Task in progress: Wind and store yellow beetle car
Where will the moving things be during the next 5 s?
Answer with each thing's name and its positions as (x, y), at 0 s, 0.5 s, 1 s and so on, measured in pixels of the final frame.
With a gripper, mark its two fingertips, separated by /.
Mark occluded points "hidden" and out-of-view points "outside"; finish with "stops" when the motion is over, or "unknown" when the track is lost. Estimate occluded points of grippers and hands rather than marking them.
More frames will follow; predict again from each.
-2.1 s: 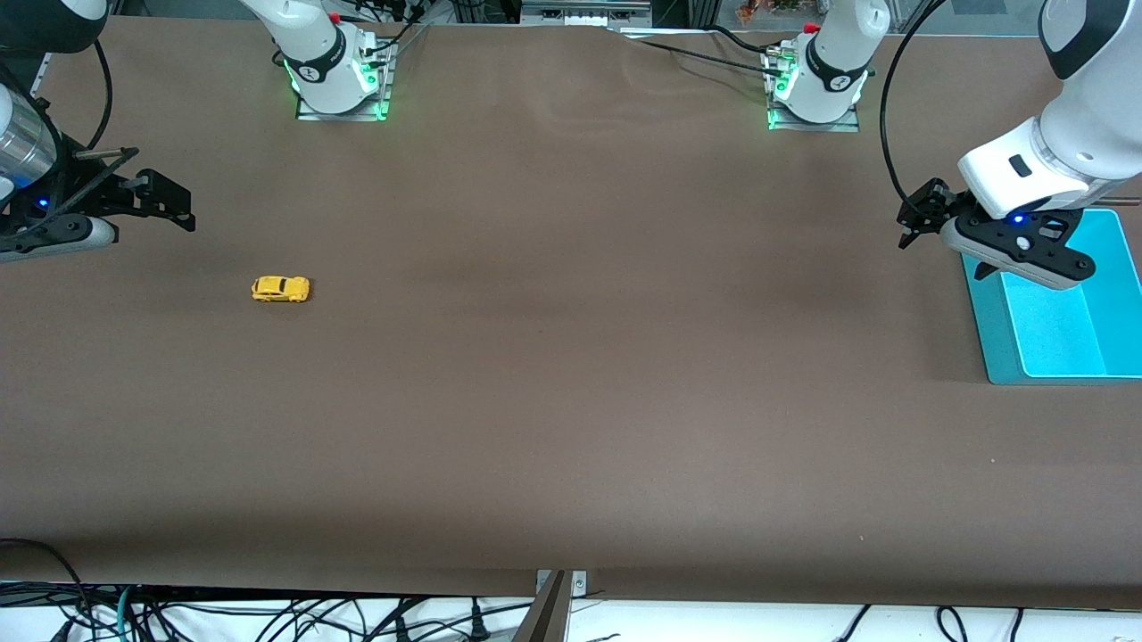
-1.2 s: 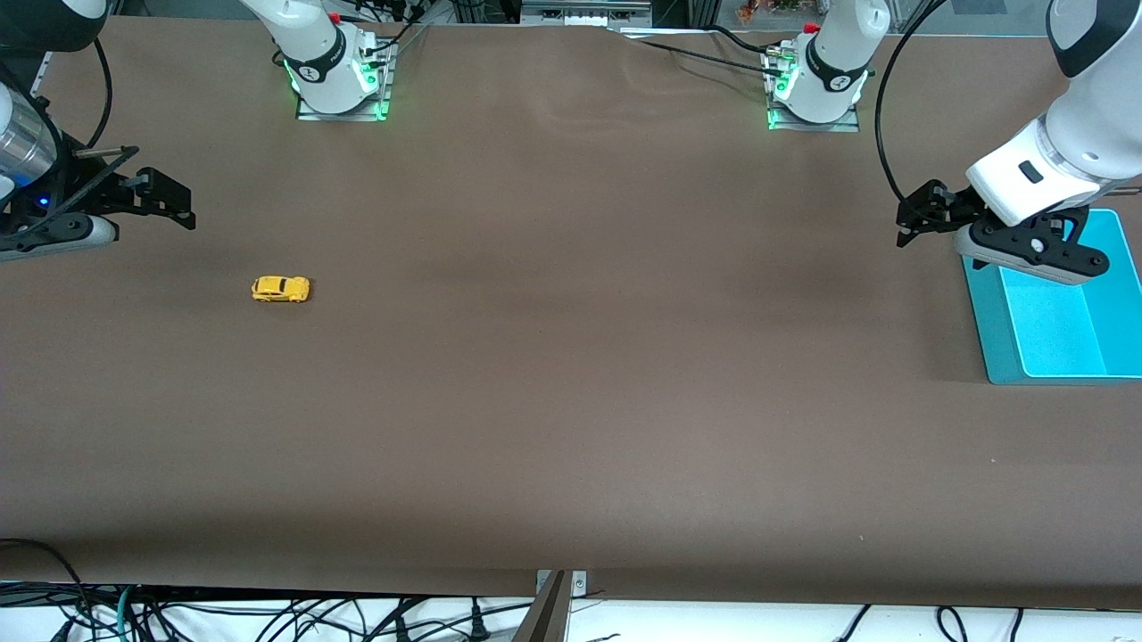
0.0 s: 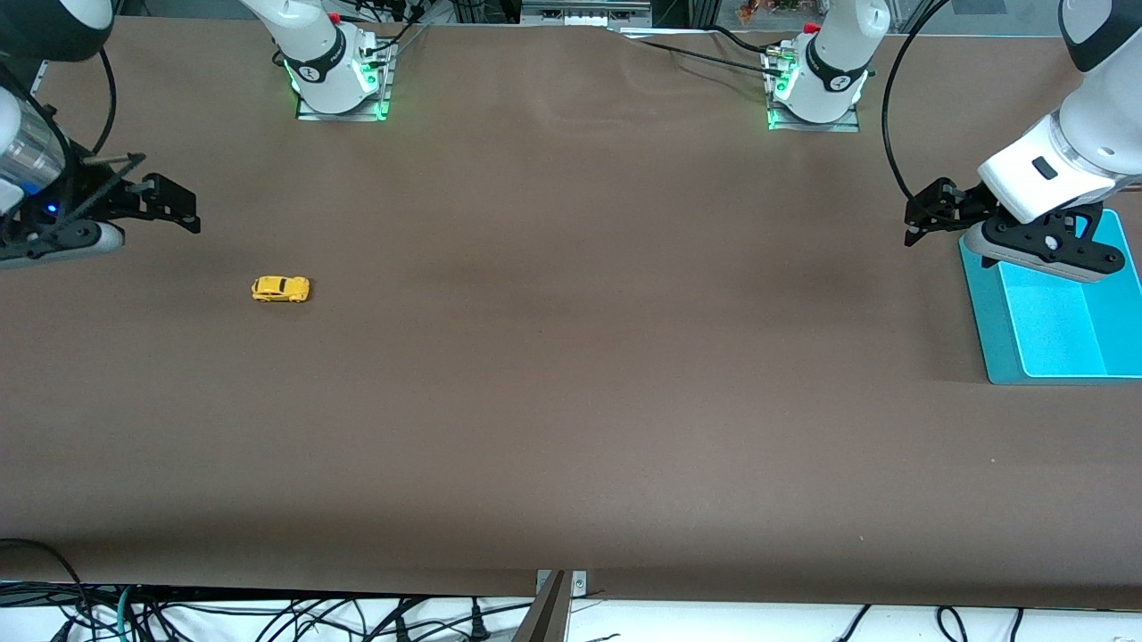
yellow beetle toy car: (280, 289) (280, 289) (280, 289) (280, 289) (280, 289) (280, 289) (280, 289) (280, 290) (280, 292) (287, 295) (304, 302)
robot's left gripper: (911, 239)/(982, 259) (910, 237)/(981, 256) (909, 234)/(979, 254) (909, 234)/(979, 253) (909, 231)/(978, 251) (908, 231)/(977, 250) (903, 229)/(972, 249) (890, 226)/(959, 248) stops
robot's right gripper: (126, 238)/(195, 227) (144, 244)/(210, 233) (152, 231)/(217, 220) (154, 231)/(219, 220) (189, 251)/(243, 221) (245, 291)/(270, 245) (255, 308)/(267, 263) (265, 308)/(276, 267) (272, 305)/(279, 275) (274, 300)/(279, 283) (312, 315)/(315, 297)

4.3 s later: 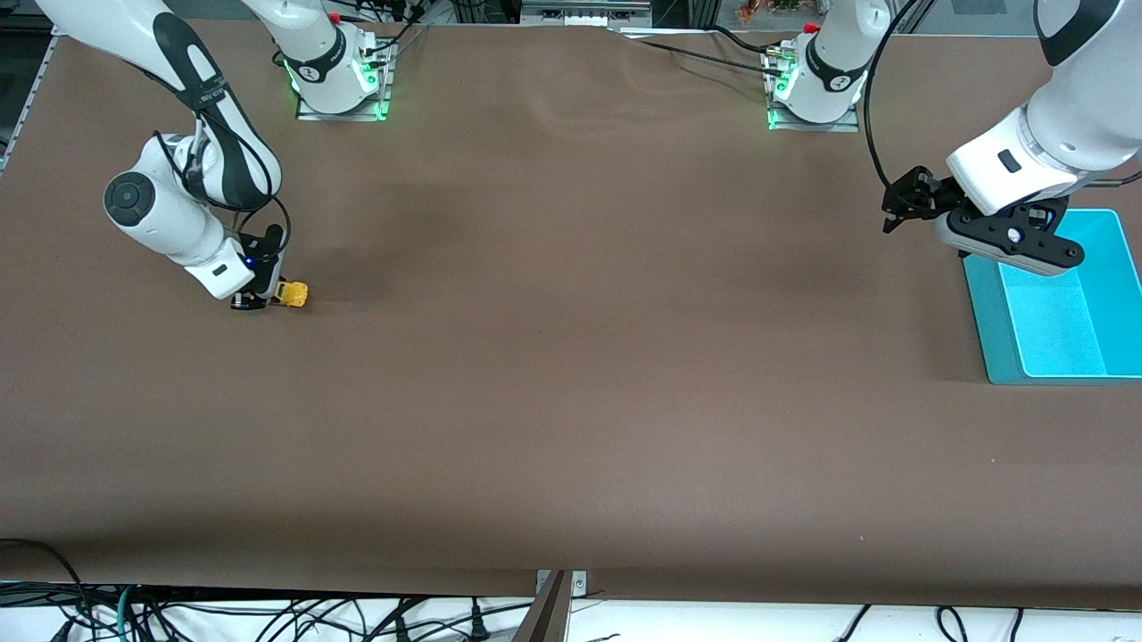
yellow beetle toy car: (280, 292) (297, 299) (314, 306) (312, 310) (279, 309) (246, 309) (324, 311) (432, 314) (540, 317) (704, 320) (858, 323)
robot's left gripper: (890, 226)/(959, 248) (890, 226)/(959, 248) (890, 225)/(959, 248) (890, 224)/(958, 246) (890, 223)/(958, 246) (890, 223)/(958, 246) (890, 223)/(958, 246) (890, 223)/(958, 246) (884, 220)/(952, 243) (867, 207)/(932, 231) (861, 200)/(918, 235)
robot's right gripper: (274, 300)/(279, 282) (294, 308)/(297, 290) (322, 317)/(325, 299) (316, 319)/(319, 301) (275, 319)/(279, 302) (232, 315)/(236, 298) (235, 315)/(241, 291) (240, 336)/(245, 290) (185, 339)/(195, 286) (133, 308)/(164, 254) (104, 268)/(158, 222)

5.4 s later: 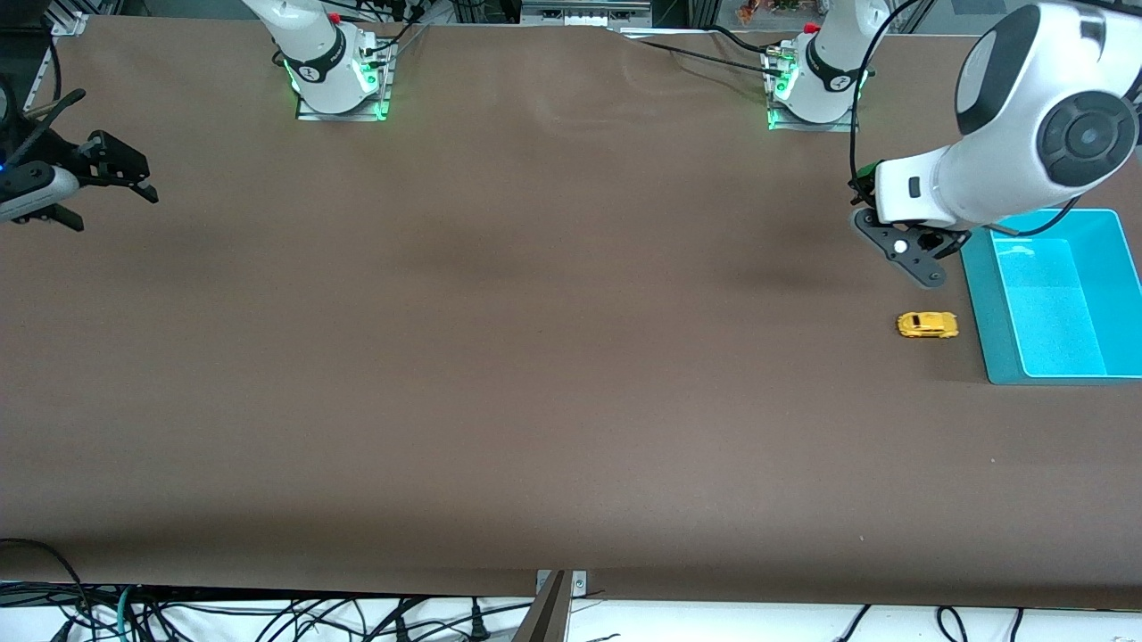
yellow beetle toy car: (928, 325) (937, 325) (946, 325) (948, 325) (948, 325) (949, 324) (952, 322) (954, 321) (1014, 302) (1044, 301) hidden
robot's left gripper: (860, 200)/(908, 240) (902, 225)/(931, 275) (931, 256)/(943, 307) (951, 285)/(959, 331) (937, 302)/(944, 344) (953, 310)/(959, 346) (956, 324)/(958, 344) (967, 318)/(969, 340) (1024, 285)/(1027, 311) (1064, 295)/(1066, 317) (1063, 292)/(1066, 336)
robot's right gripper: (85, 225)/(152, 198) (112, 199)/(180, 192) (108, 194)/(178, 189) (100, 194)/(171, 190) (86, 192)/(159, 188) (81, 193)/(154, 190) (81, 193)/(154, 190) (61, 191)/(134, 190) stops

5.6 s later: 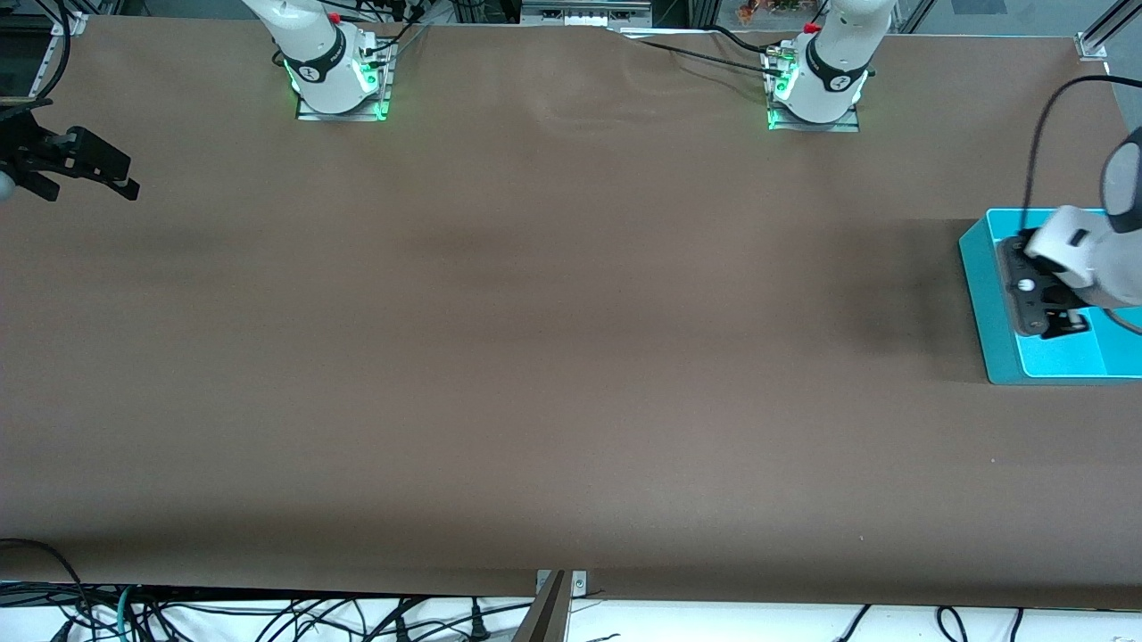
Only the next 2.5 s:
robot's left gripper: (1013, 257)/(1026, 315) (933, 243)/(970, 296) (867, 259)/(931, 291) (926, 270)/(993, 270) (907, 252)/(973, 252) (910, 252)/(977, 255)
robot's right gripper: (59, 194)/(132, 193) (59, 194)/(132, 193) (59, 194)/(132, 193) (67, 195)/(138, 193) (81, 197)/(152, 194) (85, 199)/(155, 196)

